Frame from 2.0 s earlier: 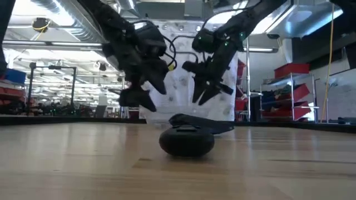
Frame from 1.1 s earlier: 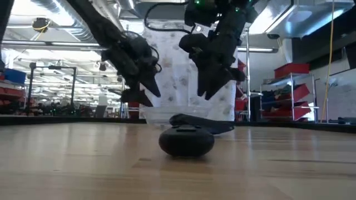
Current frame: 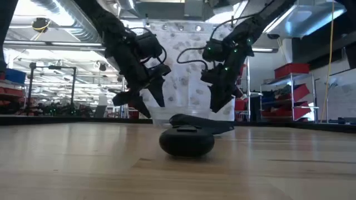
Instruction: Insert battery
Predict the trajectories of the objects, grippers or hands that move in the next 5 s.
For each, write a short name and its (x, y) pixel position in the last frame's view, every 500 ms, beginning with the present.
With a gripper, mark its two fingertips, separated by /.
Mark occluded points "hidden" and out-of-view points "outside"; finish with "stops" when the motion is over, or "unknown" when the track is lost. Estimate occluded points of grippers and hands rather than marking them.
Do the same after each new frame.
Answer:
clear plastic container: (180, 117) (182, 117) (182, 117) (181, 117) (185, 117) (189, 99) (181, 97) stops
black cylindrical battery: hidden hidden hidden hidden hidden (200, 103) (182, 99) (181, 107) (184, 110) (186, 110) (186, 107)
copper-tipped battery: (166, 122) (168, 123) (168, 123) (168, 123) hidden (184, 107) (179, 108) (166, 106) (165, 106) (166, 107) (168, 104)
left gripper: (150, 118)/(164, 108) (151, 93)/(164, 87) (157, 112)/(166, 108) (155, 121)/(163, 114) (158, 117)/(162, 113) (164, 96)/(171, 94) (168, 91)/(172, 91) (164, 92)/(167, 91) (164, 93)/(166, 92) (163, 94)/(166, 93) (162, 90)/(164, 89)
right gripper: (212, 110)/(215, 113) (215, 110)/(218, 112) (214, 109)/(217, 112) (213, 92)/(216, 95) (211, 84)/(214, 86) (204, 83)/(206, 85) (202, 97)/(204, 99) (185, 99)/(187, 101) (179, 104)/(181, 107) (176, 108)/(179, 112) (177, 106)/(179, 109)

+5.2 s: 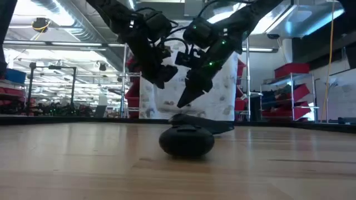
clear plastic container: (179, 97) (181, 92) (183, 85) (183, 82) (184, 82) (185, 81) (185, 81) (182, 97) (177, 112) (174, 116) (171, 117)
black cylindrical battery: (186, 106) (192, 104) (194, 97) (195, 93) (196, 93) (196, 93) (197, 92) (218, 116) (232, 132) stops
copper-tipped battery: (169, 103) (171, 101) (173, 95) (174, 92) (175, 92) (175, 91) (176, 90) (170, 105) (165, 119) (163, 122) (160, 123)
left gripper: (161, 89)/(164, 88) (166, 85)/(168, 84) (167, 78)/(169, 76) (167, 74)/(169, 73) (168, 74)/(170, 72) (169, 73)/(171, 72) (169, 72)/(171, 71) (163, 87)/(166, 86) (157, 105)/(160, 103) (151, 111)/(156, 110) (145, 112)/(154, 110)
right gripper: (177, 106)/(180, 108) (177, 96)/(180, 98) (181, 92)/(184, 93) (183, 90)/(185, 92) (187, 91)/(189, 92) (190, 91)/(193, 93) (195, 90)/(197, 91) (217, 81)/(220, 83) (249, 97)/(253, 98) (253, 110)/(259, 112) (244, 117)/(251, 119)

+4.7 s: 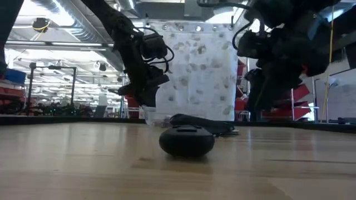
black cylindrical battery: (232, 132) (232, 132) (235, 132) (239, 132) (243, 131) (245, 131) (239, 133) (235, 133) (235, 133) (235, 133) (254, 120)
left gripper: (148, 112)/(155, 111) (144, 109)/(154, 108) (143, 100)/(151, 97) (144, 96)/(151, 93) (145, 92)/(150, 88) (145, 89)/(150, 85) (141, 91)/(147, 86) (138, 94)/(144, 89) (135, 97)/(140, 93) stops
right gripper: (248, 110)/(254, 112) (241, 121)/(248, 125) (237, 130)/(244, 136) (243, 130)/(248, 135) (248, 130)/(252, 134) (251, 128)/(255, 130) (249, 114)/(253, 116) (246, 112)/(251, 115) (235, 129)/(239, 133) (229, 133)/(233, 136) (252, 119)/(255, 121)

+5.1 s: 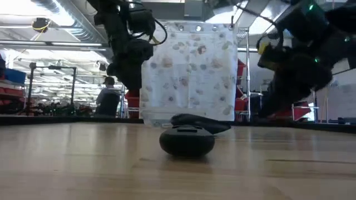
black cylindrical battery: (259, 117) (257, 123) (255, 130) (253, 132) (248, 114) (239, 93) (220, 106) (201, 114) (197, 112) hidden hidden
left gripper: (136, 97)/(141, 93) (136, 97)/(141, 93) (137, 97)/(142, 92) (137, 97)/(142, 92) (137, 97)/(142, 92) (133, 98)/(139, 93) (115, 106)/(122, 99) (108, 114)/(117, 104) (132, 114)/(143, 102) (145, 118)/(155, 106) (144, 120)/(155, 106)
right gripper: (258, 116)/(261, 118) (258, 122)/(262, 125) (258, 129)/(263, 133) (254, 131)/(258, 136) (247, 114)/(251, 117) (237, 92)/(241, 95) (220, 104)/(224, 107) (203, 112)/(207, 114) (199, 111)/(204, 114) (207, 106)/(212, 108) (220, 113)/(225, 115)

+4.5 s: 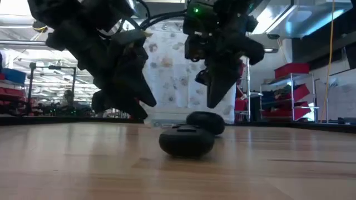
black cylindrical battery: hidden hidden hidden (248, 127) (248, 127) (248, 128) (246, 128) (241, 128) (236, 129) (232, 129) (228, 130)
left gripper: (145, 118)/(155, 106) (144, 120)/(155, 106) (143, 121)/(156, 106) (142, 122)/(156, 107) (143, 122)/(157, 107) (143, 123)/(158, 107) (142, 123)/(157, 107) (140, 124)/(155, 108) (137, 126)/(153, 109) (125, 129)/(138, 114) (113, 133)/(122, 119)
right gripper: (207, 106)/(212, 108) (220, 113)/(225, 115) (233, 119)/(238, 122) (246, 126)/(251, 128) (245, 127)/(249, 129) (243, 127)/(247, 129) (243, 127)/(247, 129) (245, 126)/(249, 129) (247, 126)/(250, 128) (238, 127)/(241, 130) (229, 128)/(232, 132)

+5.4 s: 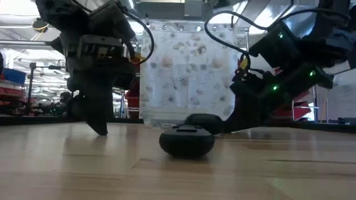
black cylindrical battery: (225, 130) (227, 118) (229, 109) (229, 109) (229, 109) (230, 110) (232, 112) (232, 112) (232, 112) (232, 112) (239, 102)
plain black remote control: (204, 124) (204, 124) (204, 124) (201, 119) (211, 127) (211, 128) (207, 126) (205, 126) (205, 127) (227, 128) (239, 128)
black remote with blue buttons: (187, 141) (187, 141) (187, 141) (193, 141) (141, 142) (124, 144) (119, 145) (119, 146) (119, 147) (144, 148) (154, 147)
left gripper: (103, 136)/(110, 122) (160, 100)/(170, 87) (208, 89)/(219, 79) (176, 123)/(183, 118) (159, 112)/(167, 108) (169, 114)/(176, 110) (184, 121)/(190, 117) (201, 66)/(207, 63) (204, 98)/(210, 94) (188, 125)/(194, 122) (189, 126)/(196, 123)
right gripper: (221, 129)/(225, 133) (225, 117)/(229, 121) (229, 108)/(231, 111) (229, 108)/(231, 111) (229, 108)/(232, 112) (230, 109)/(233, 113) (231, 110)/(234, 114) (232, 111)/(235, 114) (232, 111)/(234, 114) (231, 111)/(234, 114) (239, 101)/(242, 105)

